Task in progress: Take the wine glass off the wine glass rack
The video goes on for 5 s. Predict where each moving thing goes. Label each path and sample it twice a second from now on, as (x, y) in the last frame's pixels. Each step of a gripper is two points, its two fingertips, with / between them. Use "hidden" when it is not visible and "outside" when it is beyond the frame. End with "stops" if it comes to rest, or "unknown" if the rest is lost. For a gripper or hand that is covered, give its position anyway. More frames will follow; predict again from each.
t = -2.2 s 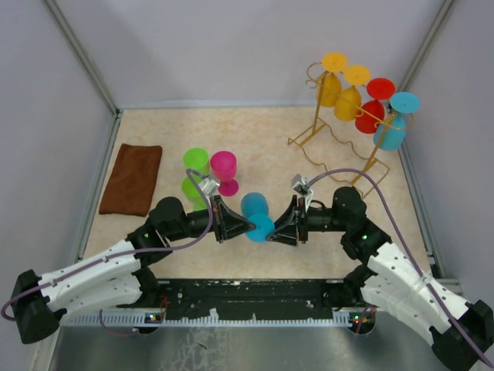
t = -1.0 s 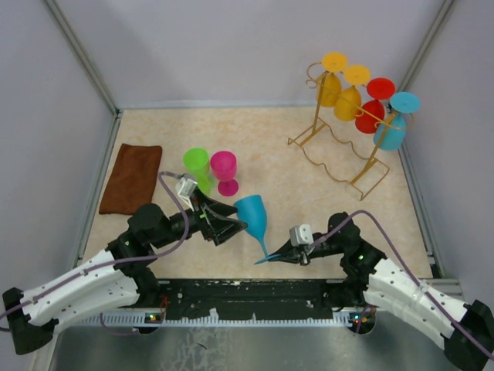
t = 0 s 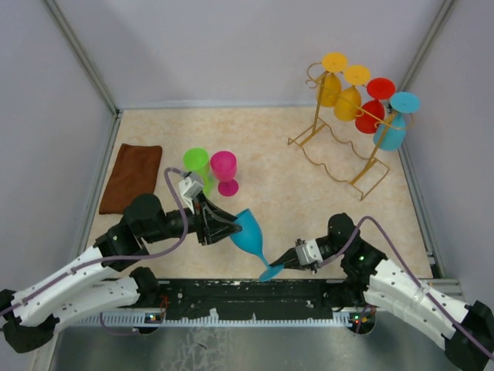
blue wine glass: (252, 239) (253, 241) (252, 243) (246, 233) (235, 214) (230, 205) (229, 198) stops
robot's left gripper: (239, 221)/(242, 228) (245, 229)/(245, 229) (246, 233)/(247, 235) (240, 226)/(240, 226) (240, 213)/(240, 213) (239, 201)/(239, 201) (237, 193)/(240, 194) (227, 183)/(242, 189) (205, 189)/(225, 197) (177, 200)/(202, 208) (169, 204)/(195, 209)
robot's right gripper: (269, 267)/(269, 266) (271, 270)/(270, 269) (270, 268)/(270, 267) (271, 267)/(267, 248) (271, 261)/(271, 234) (272, 243)/(281, 212) (280, 214)/(300, 192) (294, 189)/(321, 186) (329, 183)/(353, 195) (351, 176)/(371, 193) (350, 169)/(369, 185)

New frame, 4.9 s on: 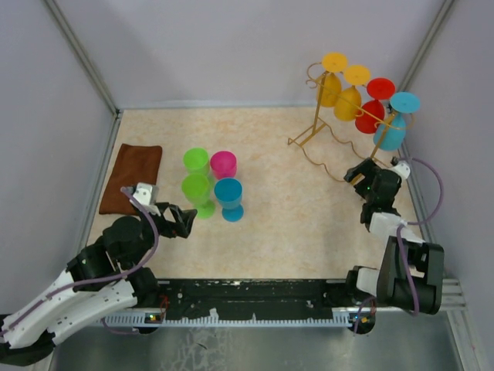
light blue wine glass: (394, 124) (394, 126) (375, 130) (357, 134) (351, 137) stops
red wine glass: (374, 108) (373, 110) (358, 112) (342, 115) (338, 117) stops
gold wire rack: (347, 134) (347, 135) (332, 134) (317, 133) (313, 134) stops
yellow wine glass: (330, 81) (330, 82) (325, 81) (319, 80) stops
yellow wine glass: (350, 95) (350, 96) (339, 97) (327, 97) stops
robot's left gripper: (169, 203)/(195, 209) (165, 205)/(191, 209) (163, 206)/(189, 209) (162, 206)/(188, 209) stops
robot's right gripper: (350, 170)/(369, 186) (340, 168)/(357, 183) (316, 169)/(332, 183) (289, 175)/(305, 187) (284, 179)/(299, 190) (304, 178)/(321, 191) (338, 174)/(359, 188) (354, 135)/(383, 148) (381, 112)/(391, 126) (363, 120)/(368, 128) (363, 123)/(366, 126)

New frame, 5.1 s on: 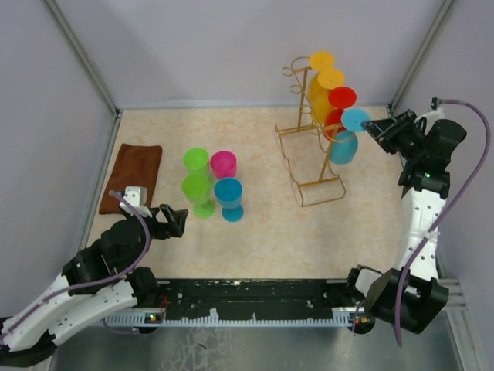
light blue wine glass: (347, 138) (364, 131) (372, 126) (371, 139) (345, 185) (315, 197) (274, 214) (254, 220) (261, 221) (263, 219) (265, 217)
robot's left gripper: (160, 208)/(186, 210) (160, 208)/(186, 210) (160, 208)/(186, 210) (160, 208)/(186, 210) (162, 209)/(188, 211) (180, 207)/(201, 215) (215, 211)/(229, 222) (234, 219)/(239, 229) (245, 220)/(248, 228) (245, 219)/(248, 228) (252, 225)/(253, 226)
robot's right gripper: (364, 123)/(366, 125) (371, 119)/(371, 119) (379, 112)/(379, 113) (379, 129)/(380, 129) (350, 175)/(351, 175) (322, 189)/(323, 189) (272, 226)/(273, 226) (257, 222)/(257, 222) (264, 224)/(264, 223) (269, 222)/(269, 222) (269, 222)/(269, 221)

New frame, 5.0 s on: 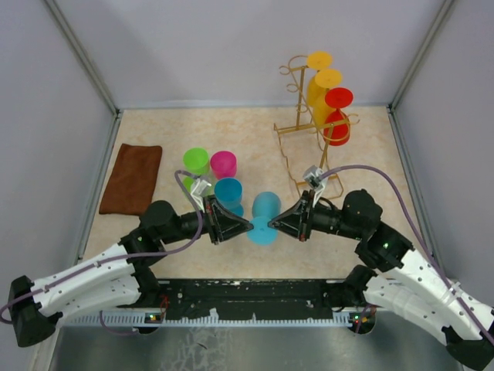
light blue wine glass: (265, 217) (264, 215) (263, 211) (259, 207) (259, 221) (257, 231) (256, 235) (255, 237) (253, 241) (245, 237) (229, 231)
robot's left gripper: (253, 225)/(253, 225) (251, 229)/(251, 229) (250, 223)/(250, 223) (247, 218)/(249, 228) (233, 211)/(240, 224) (219, 186)/(234, 199) (238, 197)/(249, 216) (248, 213)/(252, 225) (246, 223)/(246, 223) (239, 224)/(239, 224) (220, 222)/(220, 222)
robot's right gripper: (269, 222)/(269, 221) (273, 235)/(277, 224) (263, 238)/(264, 230) (262, 233)/(262, 233) (271, 259)/(271, 258) (272, 267)/(271, 266) (272, 269)/(271, 268) (272, 270)/(272, 269) (271, 268)/(271, 266) (271, 266)/(269, 251) (272, 264)/(271, 247)

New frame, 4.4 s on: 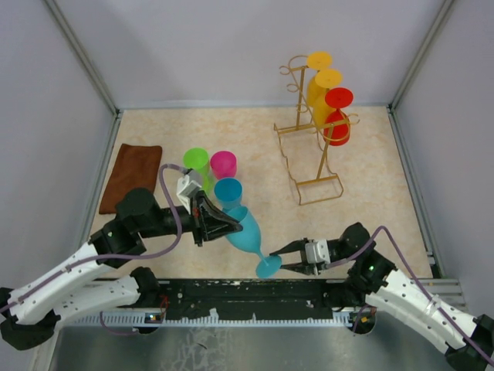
light blue wine glass: (249, 238) (233, 232) (217, 226) (202, 220) (201, 220) (200, 220) (198, 222) (196, 223) stops
robot's left gripper: (242, 224)/(242, 224) (222, 222)/(222, 222) (215, 221)/(215, 221) (204, 208)/(204, 208) (201, 208)/(201, 208) (200, 207)/(201, 207) (203, 208)/(203, 208) (203, 210)/(203, 211) (205, 213)/(206, 213) (197, 208)/(210, 211) (183, 178)/(208, 184)
robot's right gripper: (271, 266)/(269, 255) (272, 266)/(270, 249) (273, 257)/(273, 238) (273, 244)/(280, 220) (273, 238)/(283, 213) (274, 237)/(284, 213) (275, 234)/(287, 211) (275, 233)/(287, 210) (275, 233)/(287, 210) (277, 228)/(292, 203) (292, 158)/(319, 140)

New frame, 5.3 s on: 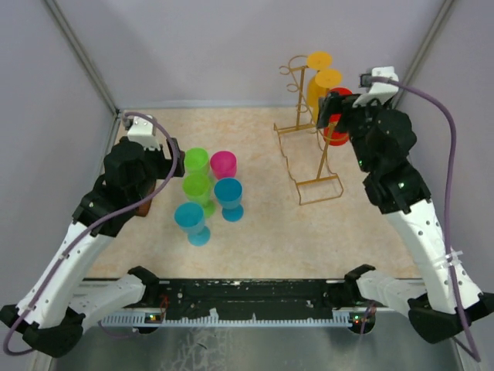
red wine glass: (337, 118) (337, 118) (337, 118) (337, 118) (337, 118) (340, 117) (340, 115) (338, 117) (347, 116) (360, 111) (368, 106)
robot's right gripper: (321, 97)/(357, 94) (346, 87)/(366, 96) (343, 92)/(355, 98) (344, 93)/(353, 99) (345, 95)/(350, 98) (344, 97)/(348, 99) (345, 96)/(348, 98) (344, 95)/(349, 98) (349, 94)/(350, 94) (352, 92)/(353, 93) (361, 83)/(362, 84)

